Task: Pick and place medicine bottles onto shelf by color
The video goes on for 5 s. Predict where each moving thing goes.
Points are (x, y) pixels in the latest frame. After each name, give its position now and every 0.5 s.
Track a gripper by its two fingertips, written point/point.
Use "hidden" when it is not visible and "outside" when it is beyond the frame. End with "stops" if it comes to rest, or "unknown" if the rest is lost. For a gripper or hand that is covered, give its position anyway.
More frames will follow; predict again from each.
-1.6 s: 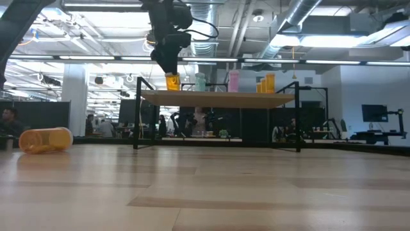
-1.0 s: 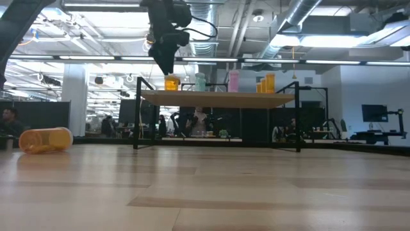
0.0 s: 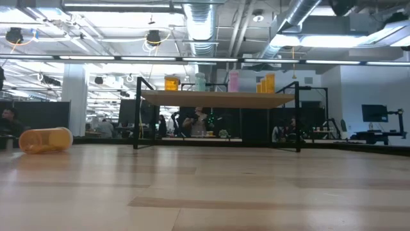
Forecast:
amber pill bottle with white cap: (46, 141) (46, 141) (46, 141) (46, 141) (46, 141) (61, 124) (99, 84) (137, 44) (154, 24) (171, 4) (174, 1)
robot's left gripper: outside (108, 9)/(107, 2) (57, 81)/(54, 81) (25, 119)/(25, 127) (32, 126)/(39, 124) (38, 144)/(50, 141) (44, 148)/(47, 148) (136, 67)/(132, 54) outside outside (187, 7)/outside

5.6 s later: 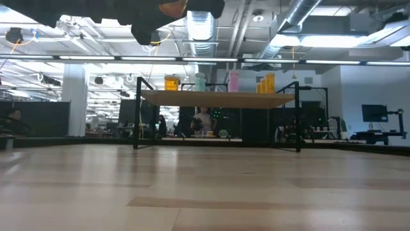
amber pill bottle with white cap: (174, 4) (174, 6) (175, 8) (178, 12) (176, 47) (174, 82) (172, 112) (172, 121) (172, 130) (173, 133) (174, 133)
robot's left gripper: (187, 12)/outside (186, 15)/(184, 2) (187, 17)/(185, 4) (181, 27)/(182, 11) (177, 36)/(178, 21) (156, 34)/(155, 20) (146, 31)/(145, 17) (147, 30)/(146, 17) (147, 30)/(146, 16) (147, 30)/(146, 16) (147, 34)/(146, 21)
robot's right gripper: outside/(177, 8) outside/(177, 1) outside/(178, 1) outside/(180, 13) outside/(183, 15) (183, 30)/(183, 43) (168, 110)/(170, 115) (166, 122)/(168, 126) (168, 123)/(171, 128) (174, 127)/(178, 132) (200, 128)/(200, 133)

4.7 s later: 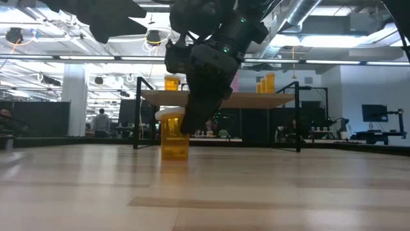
robot's left gripper: (147, 30)/(145, 16) (150, 46)/(149, 35) (162, 70)/(161, 61) (162, 108)/(165, 106) (143, 120)/(144, 120) (147, 119)/(150, 118) (147, 122)/(151, 121) (150, 142)/(154, 143) (157, 131)/(163, 134) (153, 128)/(158, 133) (150, 75)/(156, 75)
robot's right gripper: (181, 131)/(184, 136) (206, 111)/(205, 119) (224, 73)/(222, 89) (200, 126)/(206, 134) (194, 130)/(200, 138) (187, 124)/(195, 133) (188, 125)/(196, 134) (188, 125)/(196, 134) (189, 128)/(197, 137) (190, 129)/(198, 138) (204, 125)/(210, 133)

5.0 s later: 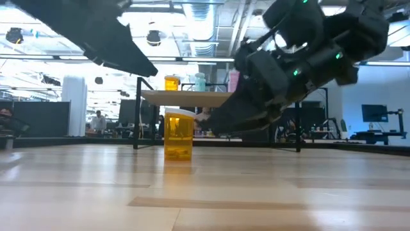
robot's left gripper: (150, 75)/(156, 75) (165, 62)/(166, 62) (183, 68)/(183, 68) (195, 87)/(195, 87) (191, 101)/(191, 101) (187, 110)/(187, 110) (192, 99)/(192, 99) (194, 109)/(194, 109) (190, 117)/(190, 117) (186, 126)/(186, 126) (192, 113)/(192, 113)
robot's right gripper: (204, 125)/(210, 133) (236, 101)/(241, 109) (235, 97)/(241, 106) stops

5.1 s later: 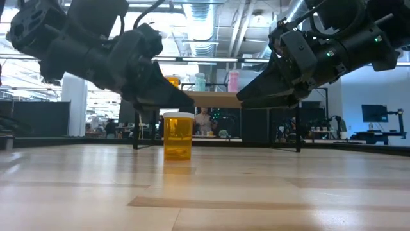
amber pill bottle with white cap: (178, 136) (178, 136) (178, 136) (180, 141) (183, 145) (180, 145) (180, 145) (181, 145) (183, 146) (192, 147) (196, 148)
robot's left gripper: (192, 108)/(193, 107) (182, 76)/(181, 67) (186, 102)/(177, 93) (187, 123)/(183, 122) (182, 90)/(181, 93) (166, 93)/(165, 86) (158, 103)/(162, 102) (163, 128)/(171, 130) (165, 135)/(172, 136) (158, 137)/(161, 133) (157, 134)/(159, 131)
robot's right gripper: (236, 98)/(241, 107) (236, 98)/(241, 107) (236, 99)/(241, 107) (237, 101)/(242, 109) (230, 89)/(237, 103) (215, 87)/(225, 101) (184, 116)/(199, 124) (189, 114)/(205, 120) (202, 133)/(216, 134) (193, 121)/(209, 126) (197, 122)/(210, 124)

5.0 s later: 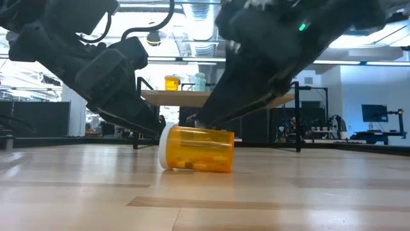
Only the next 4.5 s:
amber pill bottle with white cap: (196, 148) (193, 149) (152, 149) (128, 150) (129, 150) (127, 149) (129, 149) (130, 144) (131, 136) (122, 117)
robot's left gripper: (157, 134)/(159, 131) (156, 135)/(159, 131) (155, 136)/(157, 133) (147, 85)/(142, 68) (99, 56)/(76, 31) (102, 57)/(80, 34) (101, 60)/(78, 38) (100, 62)/(78, 41) (100, 62)/(78, 41) (106, 19)/outside
robot's right gripper: (197, 122)/(210, 124) (204, 142)/(215, 142) (199, 169)/(208, 162) (186, 133)/(185, 122) (149, 84)/(145, 90) (142, 82)/(138, 91) (151, 170)/(139, 151) (157, 179)/(145, 160) (157, 175)/(149, 162) (154, 142)/(153, 141)

